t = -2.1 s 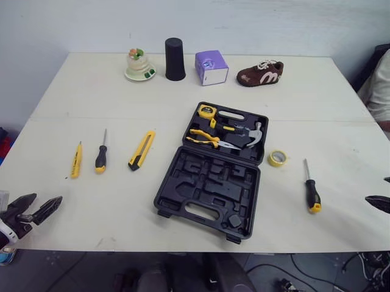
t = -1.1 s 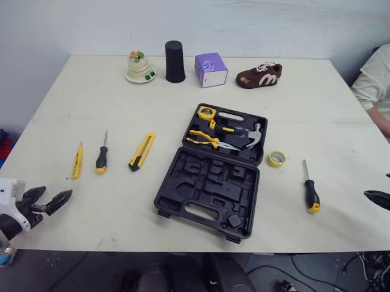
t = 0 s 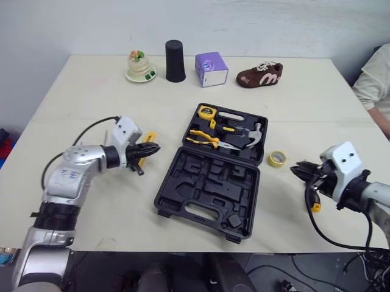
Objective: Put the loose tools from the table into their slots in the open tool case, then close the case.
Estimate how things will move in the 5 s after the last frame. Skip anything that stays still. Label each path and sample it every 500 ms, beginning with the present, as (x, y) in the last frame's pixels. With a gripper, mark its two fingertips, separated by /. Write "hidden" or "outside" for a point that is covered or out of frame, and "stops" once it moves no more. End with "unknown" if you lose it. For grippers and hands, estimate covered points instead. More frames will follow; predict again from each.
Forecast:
black tool case: (214, 170) (215, 170) (215, 171) (216, 172) (217, 173) (217, 173) (220, 174) (220, 175) (221, 176) (221, 175) (225, 176)
black and yellow screwdriver: (102, 156) (104, 155) (103, 155) (100, 157) (99, 156) (100, 156) (102, 156) (101, 157) (102, 156) (104, 155) (110, 154)
left gripper: (158, 145)/(160, 147) (178, 143)/(180, 146) (181, 147)/(182, 150) (177, 154)/(177, 157) (174, 160)/(175, 163) (147, 168)/(149, 170) (53, 189)/(70, 193) (18, 192)/(42, 196) (70, 165)/(92, 171) (98, 157)/(116, 158) (106, 157)/(122, 158)
right gripper: (296, 163)/(290, 168) (271, 164)/(269, 167) (260, 163)/(259, 166) (256, 160)/(255, 162) (252, 157)/(251, 159) (275, 155)/(272, 158) (357, 165)/(339, 177) (389, 169)/(377, 184) (364, 158)/(344, 178) (275, 149)/(266, 184) (248, 145)/(242, 182)

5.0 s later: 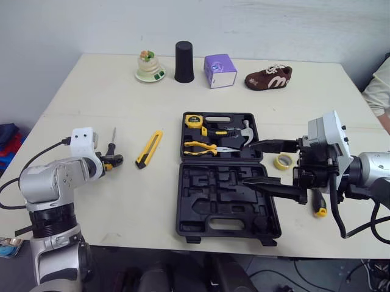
black and yellow screwdriver: (110, 154) (117, 151) (152, 139) (200, 158) (204, 167) (206, 169) (208, 169) (209, 169) (209, 170) (210, 170) (206, 172)
left gripper: (106, 157)/(122, 158) (113, 154)/(122, 155) (146, 141)/(150, 147) (188, 156)/(188, 164) (193, 163)/(194, 171) (197, 164)/(198, 172) (205, 157)/(205, 170) (212, 154)/(212, 168) (215, 159)/(215, 168) (219, 164)/(219, 168) (190, 171)/(194, 176)
right gripper: (248, 145)/(242, 182) (250, 142)/(239, 176) (268, 140)/(253, 172) (289, 156)/(271, 185) (291, 166)/(273, 193) (293, 170)/(274, 196) (299, 176)/(279, 200) (305, 180)/(284, 203) (308, 180)/(286, 204) (310, 181)/(288, 204) (327, 186)/(305, 206)

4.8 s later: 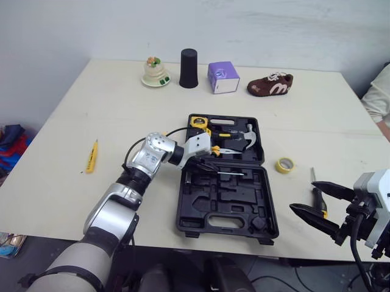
black tool case: (225, 176) (222, 177) (222, 179) (224, 180) (222, 180) (220, 179) (218, 178) (221, 176) (218, 174) stops
black and yellow screwdriver: (208, 172) (204, 173) (204, 174) (205, 175) (203, 175) (202, 174) (199, 173) (201, 172) (199, 170) stops
black and yellow screwdriver: (318, 199) (315, 199) (316, 200) (318, 203) (316, 202) (314, 194) (286, 182) (243, 188) (233, 182) stops
yellow voltage tester pen: (92, 158) (87, 161) (85, 162) (87, 161) hidden (82, 162) (79, 163) stops
yellow utility knife: (154, 150) (150, 153) (148, 153) (149, 153) (147, 154) (146, 154) (143, 154) (143, 150) stops
left gripper: (218, 169)/(218, 172) (150, 174)/(157, 184) (81, 181)/(97, 192) (82, 175)/(96, 189) (160, 163)/(158, 194) (177, 172)/(168, 209) (158, 178)/(154, 212) (151, 176)/(149, 209) (156, 173)/(154, 206) (159, 172)/(158, 205) (161, 171)/(160, 203)
right gripper: (311, 183)/(289, 206) (352, 190)/(328, 207) (382, 191)/(360, 204) (374, 193)/(352, 203) (340, 204)/(312, 210) (323, 200)/(301, 203) (296, 183)/(286, 195) (254, 184)/(253, 197) (244, 177)/(243, 189) (238, 173)/(235, 182) (229, 175)/(228, 179)

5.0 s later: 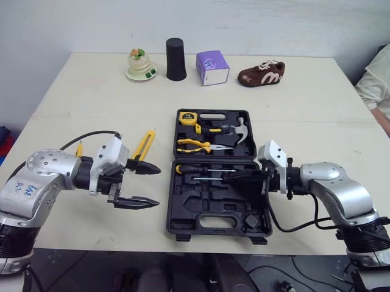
black tool case: (218, 173) (218, 175) (218, 176) (221, 177) (223, 177) (225, 177) stops
black and yellow screwdriver: (199, 169) (199, 171) (200, 172) (202, 172) (204, 172) (206, 172) stops
black and yellow screwdriver: (232, 179) (232, 181) (233, 183) (235, 183) (238, 183) (239, 184) stops
yellow voltage tester pen: (77, 161) (80, 161) (83, 161) (84, 159) (86, 158) (88, 157) (90, 156) (116, 162) (158, 173) (200, 183) (209, 188)
yellow utility knife: (142, 150) (144, 151) (146, 152) (147, 151) (149, 151) (151, 150) stops
yellow tape roll: hidden (278, 163) (277, 165) (280, 164) (283, 165) (285, 165) stops
left gripper: (161, 171)/(160, 203) (164, 170)/(162, 201) (167, 170)/(165, 201) (96, 181)/(111, 198) (58, 184)/(81, 190) (70, 172)/(88, 176) (82, 161)/(95, 163) (112, 162)/(120, 164) (153, 171)/(157, 176) (194, 180)/(194, 187) (204, 183)/(204, 191)
right gripper: (229, 175)/(228, 179) (227, 178)/(227, 182) (228, 179)/(227, 183) (315, 176)/(300, 184) (357, 170)/(337, 184) (332, 161)/(321, 184) (307, 151)/(305, 184) (297, 158)/(296, 195) (297, 177)/(293, 213) (298, 195)/(289, 231) (300, 197)/(289, 231)

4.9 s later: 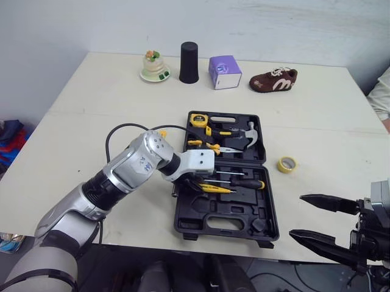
yellow utility knife: (153, 149) (154, 149) (154, 149) (154, 149) (153, 150) (152, 151) (153, 150) (152, 150) (154, 149) (155, 148) (189, 174)
left gripper: (203, 184)/(203, 192) (207, 179)/(207, 185) (210, 178)/(210, 181) (210, 182)/(210, 185) (208, 187)/(207, 190) (161, 168)/(169, 178) (89, 163)/(109, 172) (94, 160)/(116, 166) (134, 153)/(152, 157) (148, 150)/(160, 154) (182, 170)/(185, 181)
right gripper: (299, 197)/(289, 232) (301, 197)/(290, 230) (302, 196)/(291, 229) (302, 196)/(292, 229) (300, 197)/(290, 229) (344, 188)/(325, 210) (383, 183)/(365, 197) (366, 173)/(353, 194) (323, 165)/(313, 196) (305, 165)/(294, 198) (306, 192)/(298, 226)

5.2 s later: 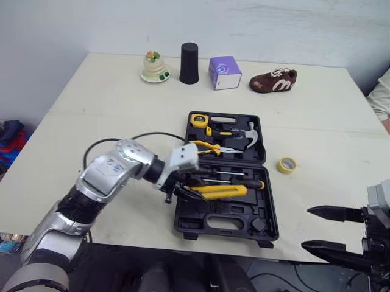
yellow utility knife: (211, 192) (216, 197) (221, 203) (224, 207) (223, 207) (223, 207) (223, 206) (222, 206) stops
left gripper: (204, 184)/(204, 199) (211, 184)/(211, 203) (218, 183)/(217, 207) (224, 185)/(222, 210) (221, 199)/(220, 211) (197, 196)/(199, 203) (141, 168)/(151, 182) (147, 144)/(158, 165) (174, 138)/(181, 164) (188, 142)/(192, 173) (202, 146)/(202, 182)
right gripper: (307, 210)/(301, 245) (306, 209)/(299, 242) (305, 207)/(297, 239) (305, 207)/(295, 237) (304, 208)/(295, 237) (322, 204)/(308, 230) (366, 192)/(343, 210) (353, 166)/(333, 186) (322, 155)/(310, 175) (304, 161)/(297, 175) (287, 166)/(284, 175)

